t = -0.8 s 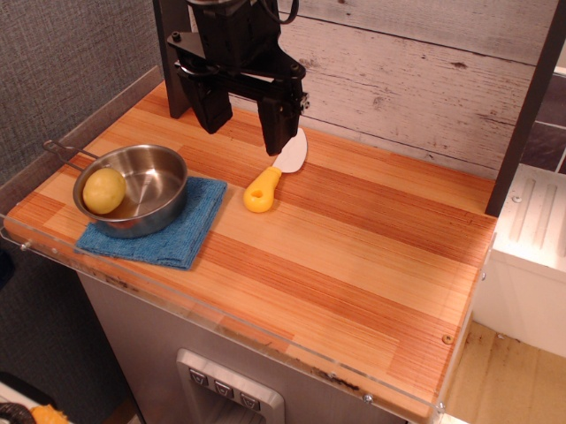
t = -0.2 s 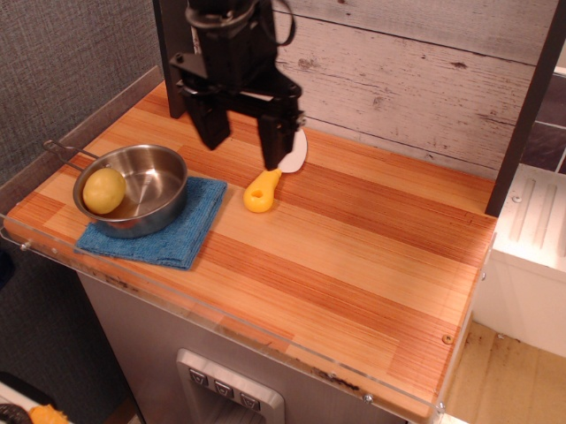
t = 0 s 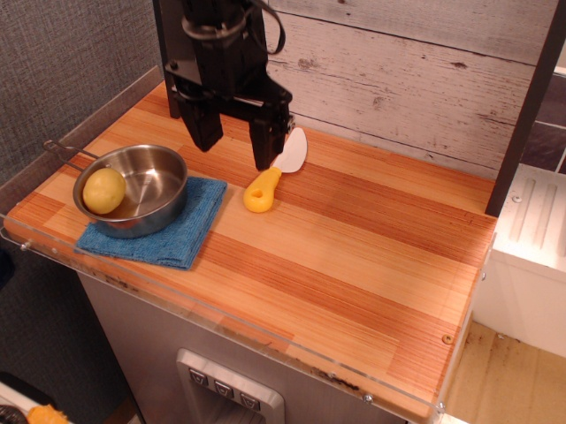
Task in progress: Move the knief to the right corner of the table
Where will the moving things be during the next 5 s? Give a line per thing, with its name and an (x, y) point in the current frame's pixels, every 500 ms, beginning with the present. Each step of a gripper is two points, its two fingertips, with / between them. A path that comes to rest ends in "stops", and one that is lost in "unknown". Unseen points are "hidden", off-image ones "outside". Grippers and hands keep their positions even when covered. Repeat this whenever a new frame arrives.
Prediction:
toy knife with yellow handle: (277, 172) (277, 172) (277, 172) (298, 148) (320, 124) (341, 177) (363, 282) (372, 293) stops
black robot gripper: (206, 150)/(263, 170) (221, 174)/(275, 192) (241, 188)/(291, 201) (266, 167)/(310, 179) (292, 146)/(329, 157) (314, 199)/(349, 211) (333, 300)/(371, 314) (340, 314)/(382, 329) (327, 226)/(393, 247) (288, 124)/(362, 146) (256, 67)/(327, 87)

